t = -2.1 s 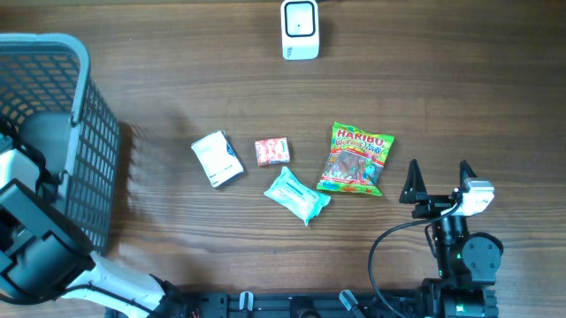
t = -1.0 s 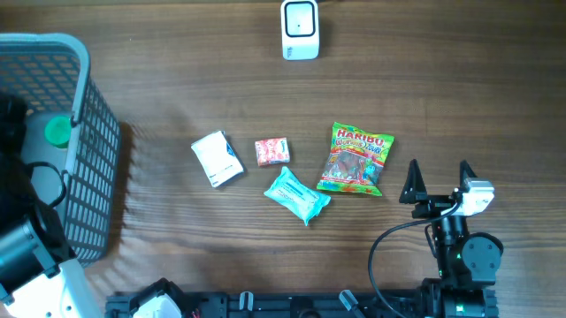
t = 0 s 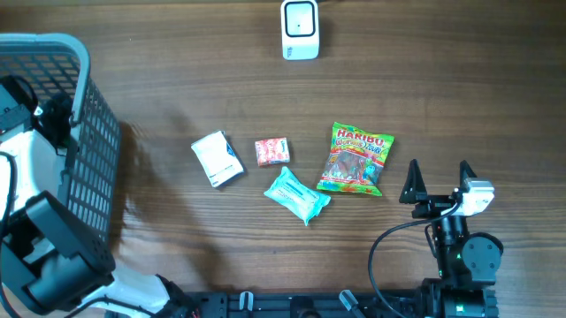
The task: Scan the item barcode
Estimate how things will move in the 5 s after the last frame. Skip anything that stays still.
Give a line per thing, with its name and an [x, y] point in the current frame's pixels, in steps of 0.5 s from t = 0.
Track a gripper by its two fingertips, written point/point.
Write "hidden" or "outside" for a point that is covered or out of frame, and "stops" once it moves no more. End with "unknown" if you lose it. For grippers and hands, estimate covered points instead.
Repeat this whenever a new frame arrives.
green-lidded white jar: hidden hidden hidden [95, 92] [268, 100] hidden hidden [301, 131] stops
robot's left gripper: [39, 140]/[73, 110] [63, 142]/[81, 126] [37, 126]/[58, 108] [80, 84]/[101, 67] [273, 109]/[299, 108] [302, 127]/[327, 129] [294, 141]/[325, 149] [258, 98]/[307, 105] [50, 29]/[133, 7] [18, 52]/[103, 24] outside/[83, 81]
robot's right gripper: [414, 161]/[460, 162] [414, 161]/[460, 162] [414, 161]/[460, 162] [414, 161]/[460, 162] [414, 161]/[460, 162] [414, 161]/[460, 162] [414, 161]/[460, 162] [414, 161]/[460, 162] [414, 161]/[460, 162] [411, 159]/[437, 164] [386, 173]/[398, 178]

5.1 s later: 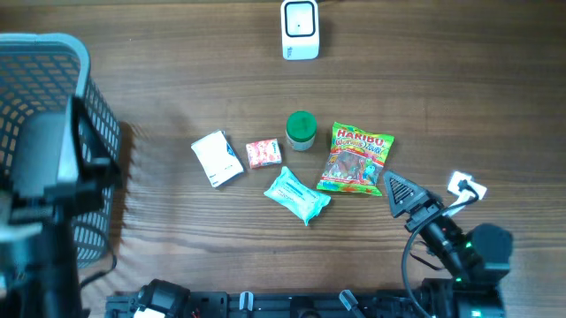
Haribo candy bag: [356, 159] [356, 159] [356, 159] [354, 158] [351, 155] [348, 153] [331, 139] [352, 130] [365, 102] [351, 60] [323, 27]
robot's left gripper: outside/[73, 100] outside outside outside outside outside outside [72, 194]/[145, 197] [156, 160]/[210, 172] [167, 169]/[214, 174] [164, 169]/[211, 173]
robot's right gripper: [388, 172]/[403, 179] [402, 141]/[438, 167] [346, 139]/[390, 152] [333, 155]/[372, 164] [355, 179]/[357, 179] [338, 150]/[339, 152] [313, 133]/[313, 135] [353, 126]/[354, 127] [365, 105]/[367, 105] [363, 42]/[365, 42] outside

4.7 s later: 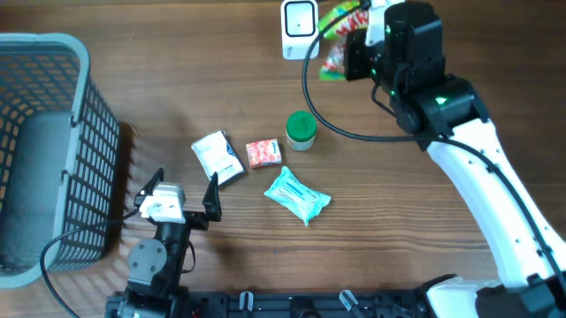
green-lidded white jar: [301, 131] [301, 131] [301, 131] [301, 131] [301, 131] [301, 131] [301, 131] [300, 131] [299, 131] [317, 136] [343, 133]
Haribo candy bag: [343, 42] [310, 17] [291, 8] [413, 27] [513, 59] [536, 105] [559, 152] stops
robot's right gripper: [351, 27]/[353, 26] outside outside outside outside [516, 54]/[536, 95] [339, 84]/[355, 127] [304, 97]/[305, 137] [299, 115]/[305, 142] [303, 132]/[326, 141] [335, 129]/[363, 120]

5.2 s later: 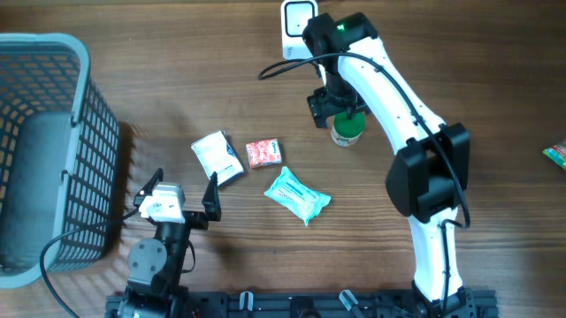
green-lidded white jar: [348, 127] [347, 127] [347, 128] [347, 129] [347, 128] [347, 127] [347, 125] [347, 127] [347, 130] [349, 130] [349, 102]
robot's right gripper: [325, 126]/[362, 112] [321, 107]/[358, 132] [345, 91]/[365, 126] [340, 117]/[360, 147] [338, 129]/[361, 141] [326, 127]/[364, 123] [326, 117]/[366, 125] [329, 127]/[360, 135] [331, 136]/[356, 142] [330, 131]/[358, 135] [327, 150]/[353, 157]

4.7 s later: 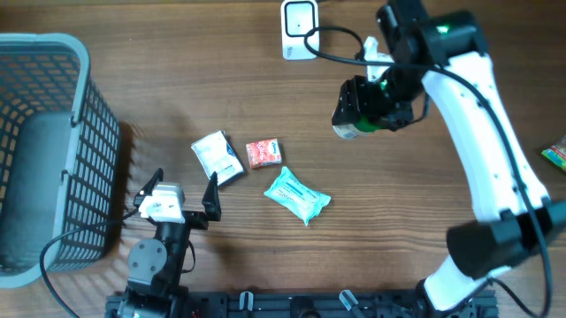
green-lidded white jar: [356, 122] [345, 89] [335, 55] [325, 22] hidden hidden hidden [532, 143] hidden [532, 143] [532, 143]
robot's right gripper: [337, 121]/[366, 125] [311, 170]/[332, 181] [303, 156]/[321, 165] [307, 25]/[332, 22] [288, 5]/outside outside [508, 96]/[531, 113] [519, 137]/[547, 164] [539, 38]/outside [281, 118]/[313, 117] [266, 146]/[288, 144]

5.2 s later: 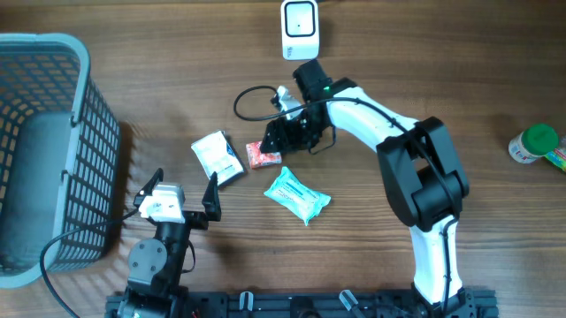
small red packet: [264, 153] [257, 162] [302, 155] [303, 147] [305, 99] [308, 34] hidden [283, 9] [301, 20] hidden [534, 107]
robot's right gripper: [261, 152]/[280, 150] [269, 162]/[270, 162] [316, 159]/[317, 160] [318, 164]/[319, 165] [323, 114]/[324, 114] outside outside outside [323, 10]/[324, 10] [533, 85]/[534, 86] [432, 50]/[460, 73]

